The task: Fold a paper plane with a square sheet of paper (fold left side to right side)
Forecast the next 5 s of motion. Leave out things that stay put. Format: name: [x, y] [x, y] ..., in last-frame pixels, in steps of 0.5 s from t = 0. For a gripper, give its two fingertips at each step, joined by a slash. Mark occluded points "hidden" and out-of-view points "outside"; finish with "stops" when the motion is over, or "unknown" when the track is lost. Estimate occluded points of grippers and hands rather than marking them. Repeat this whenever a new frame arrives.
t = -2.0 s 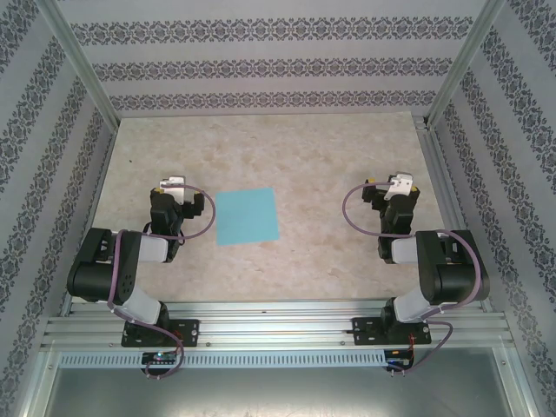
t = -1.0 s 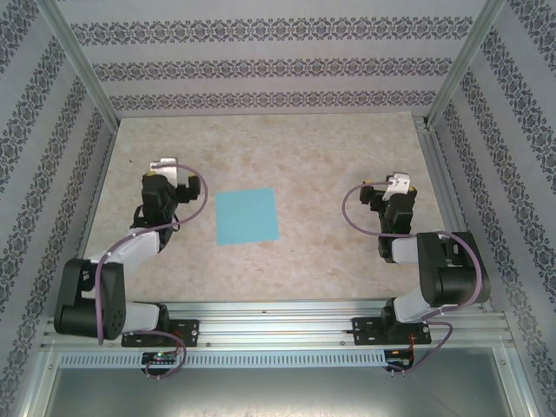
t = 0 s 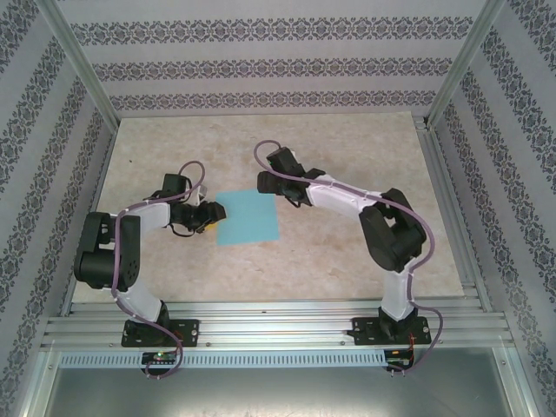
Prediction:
light blue paper sheet: [246, 215] [246, 215] [245, 215] [244, 215] [255, 208] [286, 183] [292, 165] [279, 158] [283, 160] [285, 178] [270, 200]
robot's left gripper: [217, 224]/[226, 218] [220, 231]/[228, 224] [220, 231]/[228, 225] [220, 231]/[228, 225] [219, 224]/[229, 218] [206, 190]/[220, 180] [228, 157]/[232, 150] [260, 155]/[259, 158] [262, 158]/[262, 158] [259, 183]/[259, 183] [243, 211]/[243, 211]
robot's right gripper: [264, 182]/[286, 183] [254, 197]/[276, 198] [250, 199]/[271, 201] [243, 205]/[258, 206] [253, 208]/[258, 209] [285, 175]/[288, 177] [290, 154]/[291, 154] [284, 149]/[284, 149] [296, 146]/[298, 146] [343, 166]/[363, 177] [346, 201]/[366, 213]

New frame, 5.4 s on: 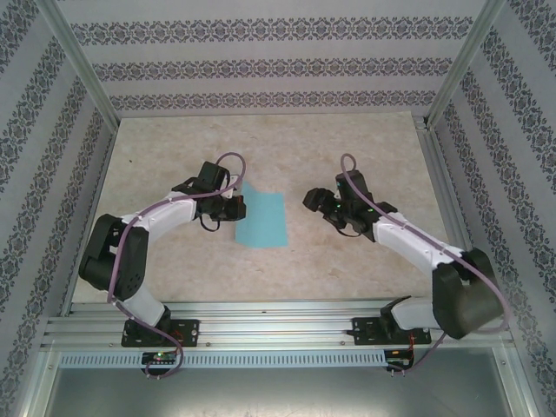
robot's left gripper: [244, 215]/[245, 215] [244, 214]/[249, 214] [246, 210]/[257, 208] [250, 207]/[262, 204] [253, 210]/[264, 207] [254, 210]/[266, 208] [255, 210]/[267, 207] [236, 198]/[256, 192] [245, 222]/[260, 214] [255, 224]/[265, 219] [255, 220]/[265, 217]
robot's right gripper: [306, 202]/[322, 213] [269, 212]/[282, 221] [268, 214]/[280, 221] [268, 214]/[280, 221] [278, 208]/[290, 216] [266, 218]/[277, 225] [264, 223]/[267, 225] [270, 228]/[270, 228] [277, 233]/[277, 233] [277, 232]/[278, 232] [288, 225]/[296, 230]

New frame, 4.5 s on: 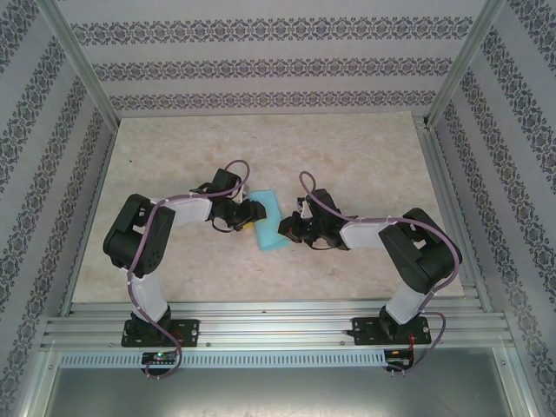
robot's right gripper: [277, 232]/[277, 232] [287, 226]/[294, 231] [293, 228]/[301, 233] [293, 228]/[301, 233] [293, 229]/[301, 233] [293, 229]/[301, 234] [289, 231]/[295, 235] stops

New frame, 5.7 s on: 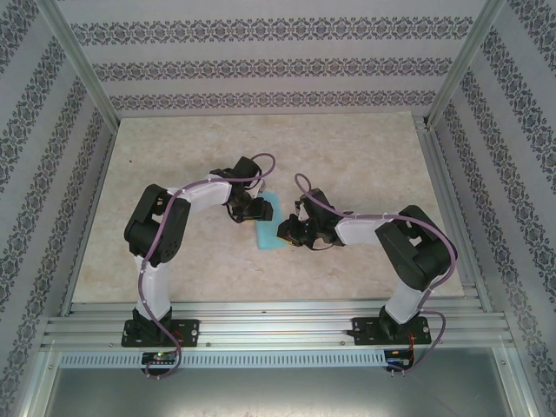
robot's left gripper: [255, 222]/[269, 221] [255, 222]/[269, 221] [248, 216]/[267, 215] [258, 210]/[269, 208] [264, 218]/[274, 215] [259, 224]/[269, 222] [259, 225]/[268, 224] [259, 225]/[268, 224] [259, 225]/[269, 223] [257, 222]/[268, 221] [248, 212]/[259, 209]
robot's right gripper: [277, 236]/[279, 238] [277, 241]/[280, 242] [276, 241]/[279, 242] [276, 241]/[278, 242] [276, 241]/[278, 242] [276, 241]/[279, 242] [275, 239]/[278, 240] [264, 233]/[267, 234] [268, 242]/[271, 244] stops

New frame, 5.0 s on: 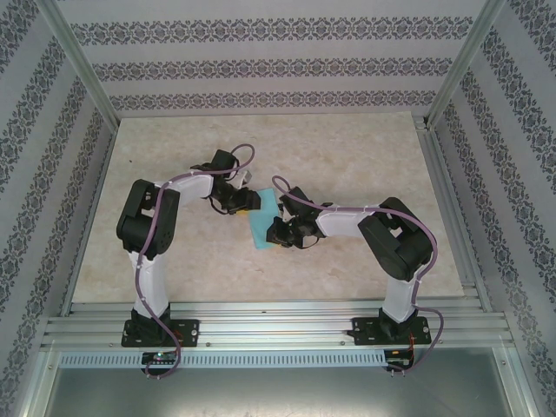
robot's left gripper: [248, 212]/[259, 209] [240, 193]/[250, 190] [248, 205]/[255, 202] [258, 207]/[264, 205] [254, 199]/[261, 197] [246, 191]/[253, 189] [245, 189]/[251, 188] [258, 205]/[264, 203] stops
robot's right gripper: [268, 243]/[271, 244] [268, 243]/[271, 244] [268, 243]/[271, 244] [268, 243]/[271, 244] [268, 243]/[271, 244] [268, 243]/[271, 244] [268, 243]/[271, 244] [267, 242]/[270, 243] [263, 231]/[266, 232] [247, 233]/[249, 234] [249, 239]/[252, 239]

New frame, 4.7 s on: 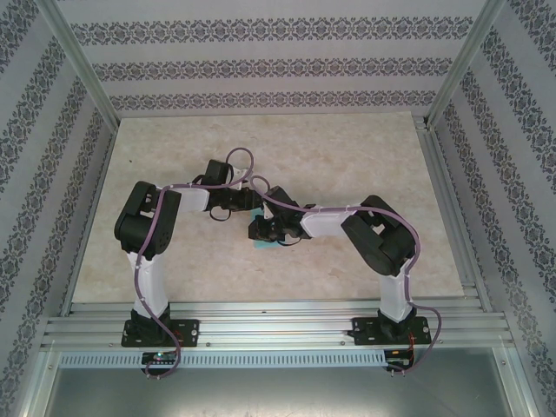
light blue paper sheet: [266, 219] [266, 224] [267, 228] [268, 231] [268, 231] [269, 232] [270, 234] stops
robot's left gripper: [258, 205]/[263, 204] [258, 205]/[263, 204] [258, 205]/[263, 204] [243, 198]/[250, 196] [256, 214]/[261, 213] [258, 217]/[262, 216] stops
robot's right gripper: [249, 237]/[251, 237] [249, 241]/[252, 241] [251, 254]/[254, 254] [251, 254]/[254, 254] [251, 254]/[254, 254] [253, 254]/[256, 254] [251, 235]/[252, 235] [251, 240]/[251, 240] [253, 247]/[253, 247] [255, 253]/[257, 252] [258, 258]/[262, 257]

